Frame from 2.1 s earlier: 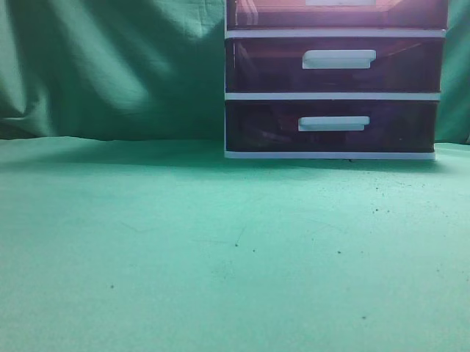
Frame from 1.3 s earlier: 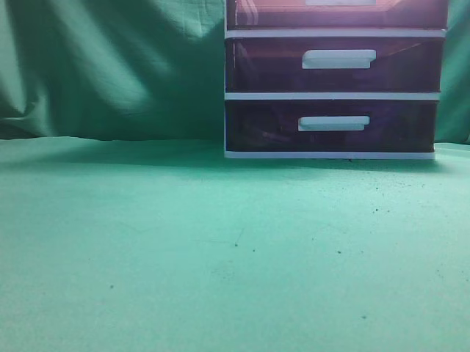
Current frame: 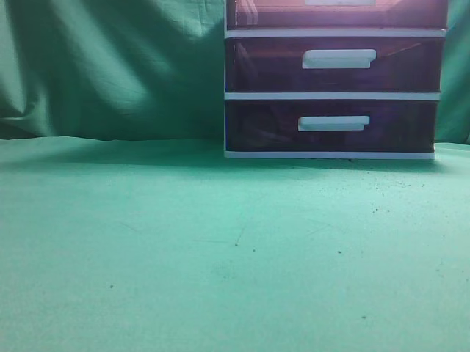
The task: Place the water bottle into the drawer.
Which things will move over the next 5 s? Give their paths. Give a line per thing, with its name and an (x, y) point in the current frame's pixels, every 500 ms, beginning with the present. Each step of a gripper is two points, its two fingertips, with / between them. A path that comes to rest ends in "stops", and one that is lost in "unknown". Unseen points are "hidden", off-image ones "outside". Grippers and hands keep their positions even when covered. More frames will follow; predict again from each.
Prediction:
clear plastic water bottle: hidden hidden hidden hidden hidden (0, 92) (26, 13) hidden hidden hidden hidden

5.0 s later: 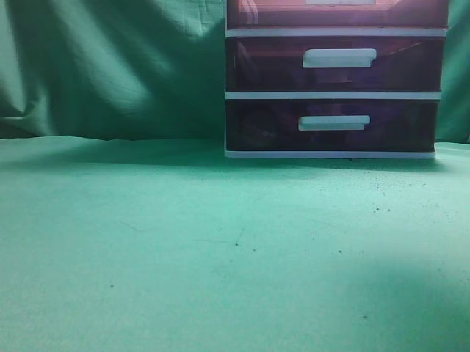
clear plastic water bottle: hidden hidden hidden hidden hidden hidden hidden hidden (263, 4) (278, 5) (308, 6)
translucent purple drawer with white handle: (337, 10) (337, 10) (337, 10) (337, 10) (339, 7) (344, 4) (348, 5) stops
right gripper: outside outside (345, 1)/(348, 0) (336, 2)/(338, 0) outside outside outside outside outside outside outside

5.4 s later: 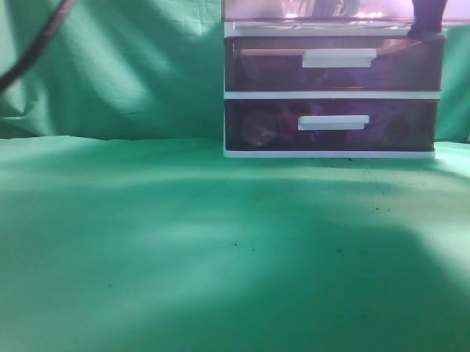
clear plastic water bottle: (329, 7) (343, 7) (338, 8) (332, 10) (327, 11) (323, 13) stops
translucent purple drawer with white handle: (350, 5) (350, 5) (346, 7) (343, 8) (339, 9) (336, 11) stops

